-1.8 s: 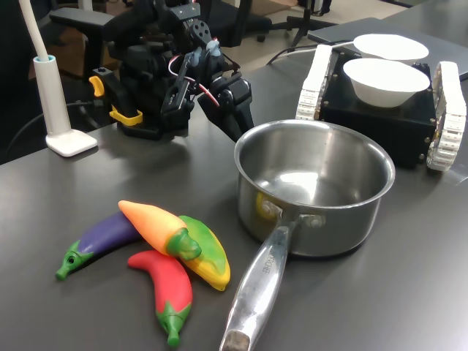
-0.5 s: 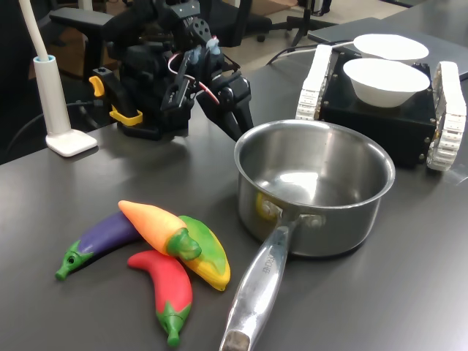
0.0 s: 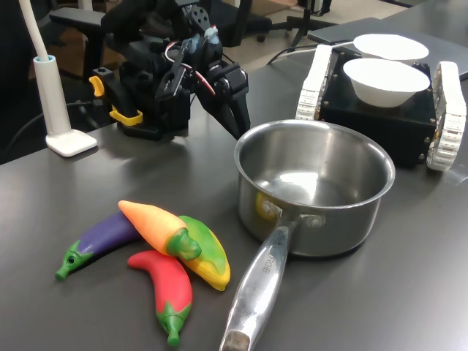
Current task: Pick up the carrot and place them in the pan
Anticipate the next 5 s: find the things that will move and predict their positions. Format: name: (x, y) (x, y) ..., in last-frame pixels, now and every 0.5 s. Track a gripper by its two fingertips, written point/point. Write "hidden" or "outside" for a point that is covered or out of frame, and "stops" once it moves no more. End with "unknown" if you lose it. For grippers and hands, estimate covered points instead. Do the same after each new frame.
black robot gripper: (243, 143)/(249, 140) (239, 118)/(245, 116) (235, 93)/(241, 92) (235, 57)/(241, 54) (235, 12)/(241, 8) outside outside (186, 56)/(193, 50) (171, 88)/(178, 79) (169, 108)/(181, 90) (164, 126)/(185, 111)

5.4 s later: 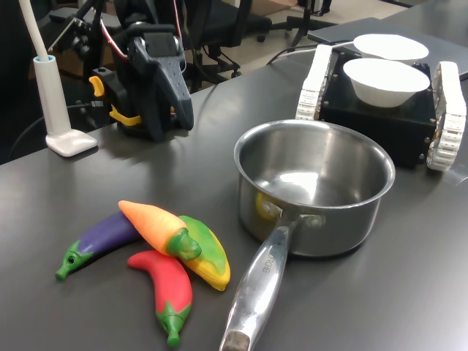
orange toy carrot: (160, 230) (160, 230) (160, 230) (160, 230) (160, 230) (160, 230) (160, 230) (161, 230) (161, 229) (150, 234) (145, 233)
red toy chili pepper: (167, 292) (167, 292) (167, 292) (167, 292) (167, 292) (167, 292) (167, 292) (167, 292) (166, 293) (161, 295) (157, 297)
yellow and green toy corn: (203, 252) (203, 252) (203, 252) (203, 252) (203, 252) (203, 252) (203, 252) (203, 252) (203, 252) (192, 249) (191, 251)
black robot gripper: (159, 140)/(189, 129) (145, 162)/(184, 156) (134, 180)/(186, 173) (119, 192)/(179, 180) (102, 203)/(170, 186) (114, 216)/(179, 194) (123, 221)/(187, 198) (132, 231)/(192, 209) (140, 239)/(189, 220) (134, 241)/(165, 230) (133, 236)/(156, 228)

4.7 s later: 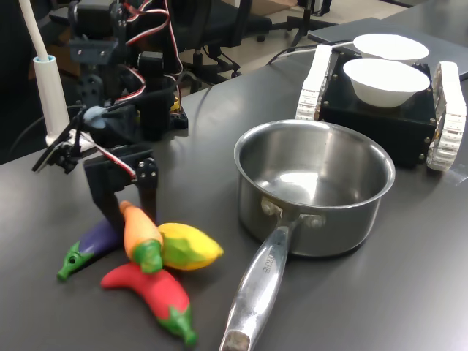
orange toy carrot: (142, 237) (148, 230) (149, 221) (137, 193) (135, 143) (145, 92) (199, 40) (264, 22) (304, 36) (313, 65) (315, 95)
yellow and green toy corn: (184, 246) (196, 255) (205, 261) stops
black robot gripper: (129, 242)/(151, 234) (136, 232)/(159, 224) (141, 221)/(164, 213) (135, 197)/(159, 195) (140, 156)/(165, 155) (154, 112)/(180, 111) (209, 55)/(234, 51) (271, 33)/(294, 27) (310, 45)/(331, 35) (318, 71)/(338, 62) (320, 100)/(338, 93)

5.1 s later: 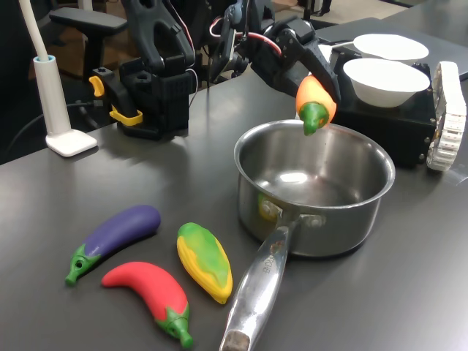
orange toy carrot: (316, 103) (309, 118) (304, 127) (306, 150) (319, 185) (322, 182) stops
black robot gripper: (320, 108)/(339, 101) (313, 121)/(331, 116) (310, 125)/(338, 114) (315, 123)/(353, 90) (325, 123)/(366, 66) (325, 115)/(363, 60) (326, 84)/(350, 50) (323, 56)/(332, 43) (316, 44)/(319, 37) (303, 45)/(306, 39) (287, 69)/(291, 64)

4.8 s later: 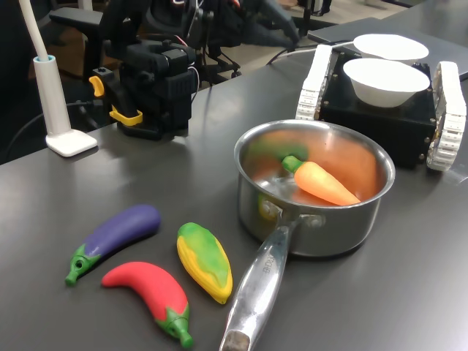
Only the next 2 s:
black robot gripper: (294, 48)/(298, 42) (279, 93)/(284, 90) (267, 123)/(272, 120) (258, 143)/(264, 139) (256, 146)/(263, 142)

